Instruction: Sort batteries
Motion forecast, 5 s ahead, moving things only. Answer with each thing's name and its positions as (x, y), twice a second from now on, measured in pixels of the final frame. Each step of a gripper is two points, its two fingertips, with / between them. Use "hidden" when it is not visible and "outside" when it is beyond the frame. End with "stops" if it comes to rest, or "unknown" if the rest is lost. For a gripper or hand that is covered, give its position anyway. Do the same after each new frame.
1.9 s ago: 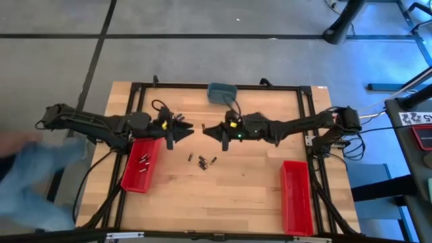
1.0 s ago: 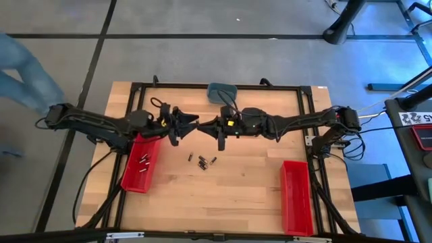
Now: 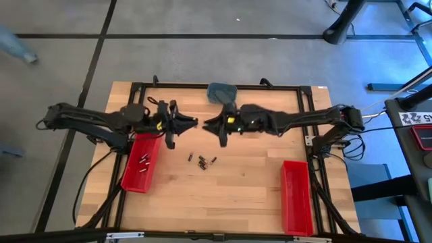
black and copper battery: (196, 122) hidden hidden hidden hidden hidden (141, 167) stops
robot's left gripper: (197, 121)/(197, 122) (152, 134)/(153, 135) (144, 154)/(145, 155) (145, 156)/(146, 156) (148, 158)/(149, 158) (147, 158)/(149, 159) (139, 156)/(146, 158) (169, 137)/(173, 138) (171, 136)/(175, 138) (170, 140)/(174, 142) (170, 139)/(174, 142)
robot's right gripper: (203, 126)/(205, 121) (215, 119)/(218, 114) (224, 154)/(225, 147) (229, 153)/(231, 146) (231, 159)/(232, 151) (233, 162)/(234, 154) (231, 157)/(232, 149) (218, 161)/(217, 154) (216, 166)/(213, 157) (216, 163)/(215, 161) (223, 155)/(223, 155)

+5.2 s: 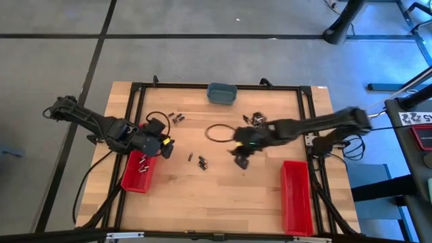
robot's left gripper: (171, 137)/(174, 140) (171, 127)/(175, 130) (171, 126)/(175, 129) (171, 126)/(175, 129) (171, 126)/(175, 129) (171, 127)/(175, 130) (171, 133)/(175, 136) (171, 138)/(175, 140) stops
robot's right gripper: (234, 155)/(234, 154) (289, 195)/(289, 195) (298, 195)/(298, 195) (295, 190)/(295, 189) (296, 194)/(295, 188) (283, 177)/(284, 169) (250, 135)/(254, 129) (201, 145)/(205, 136) (200, 158)/(204, 150) (207, 156)/(209, 152) (204, 140)/(204, 140)

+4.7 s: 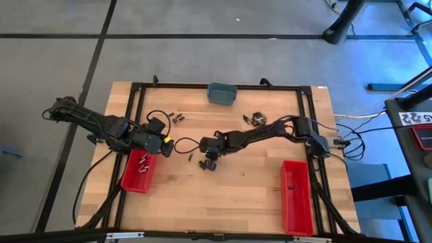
black and copper battery: hidden (217, 156) hidden hidden hidden hidden (188, 164) (192, 165) hidden hidden hidden
robot's left gripper: (170, 138)/(173, 141) (170, 138)/(173, 141) (170, 137)/(173, 141) (170, 137)/(173, 141) (170, 137)/(173, 141) (170, 130)/(174, 133) (170, 131)/(175, 133) (167, 139)/(171, 141) (167, 139)/(170, 141) (167, 139)/(170, 141) (160, 137)/(165, 138)
robot's right gripper: (207, 152)/(208, 150) (209, 142)/(210, 141) (217, 163)/(223, 157) (222, 158)/(222, 157) (205, 123)/(205, 123) (209, 109)/(209, 108) (203, 151)/(202, 149) (197, 168)/(194, 160) (194, 170)/(191, 161) (194, 167)/(192, 163) (191, 157)/(191, 156)

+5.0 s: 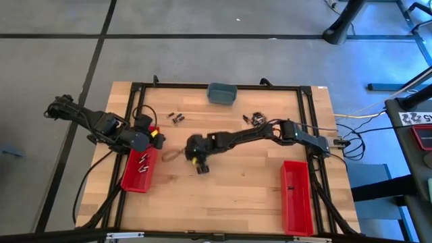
robot's left gripper: (160, 137)/(165, 138) (157, 137)/(161, 139) (158, 130)/(163, 131) (156, 115)/(161, 115) (153, 108)/(158, 107) (154, 105)/(159, 105) (165, 112)/(169, 112) (169, 129)/(173, 130) stops
robot's right gripper: (191, 157)/(191, 156) (201, 101)/(201, 99) (220, 81)/(221, 80) (221, 91)/(221, 90) (222, 100)/(222, 98) (223, 97)/(224, 93) (219, 114)/(221, 109) (199, 162)/(200, 155) (200, 166)/(204, 157) (205, 165)/(208, 159) (211, 153)/(211, 152)

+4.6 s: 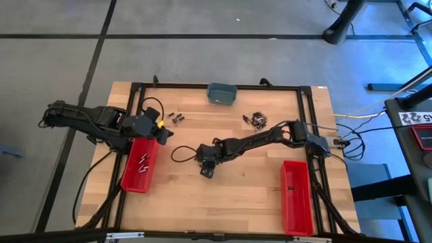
robot's left gripper: (170, 132)/(173, 133) (169, 130)/(173, 131) (168, 117)/(172, 119) (161, 100)/(166, 100) (158, 86)/(163, 87) (158, 86)/(163, 87) (159, 87)/(164, 88) stops
robot's right gripper: (206, 163)/(209, 158) (213, 146)/(214, 145) (224, 88)/(225, 88) (224, 96)/(224, 95) (224, 96)/(226, 92) (231, 87)/(233, 80) (255, 120)/(259, 115) (253, 130)/(260, 128) (252, 131)/(259, 129) (253, 133)/(257, 131) (256, 130)/(254, 126)

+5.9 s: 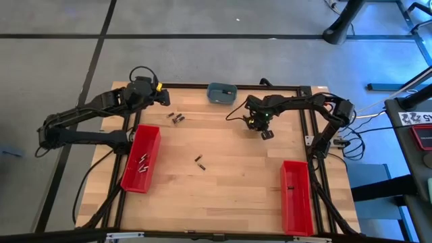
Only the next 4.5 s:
robot's right gripper: (256, 132)/(256, 131) (222, 99)/(221, 97) (208, 96)/(208, 94) (214, 100)/(215, 97) (215, 88)/(217, 82) (246, 95)/(247, 88) (261, 127)/(262, 121) (260, 131)/(261, 125) (257, 129)/(258, 128) (245, 117)/(245, 116)

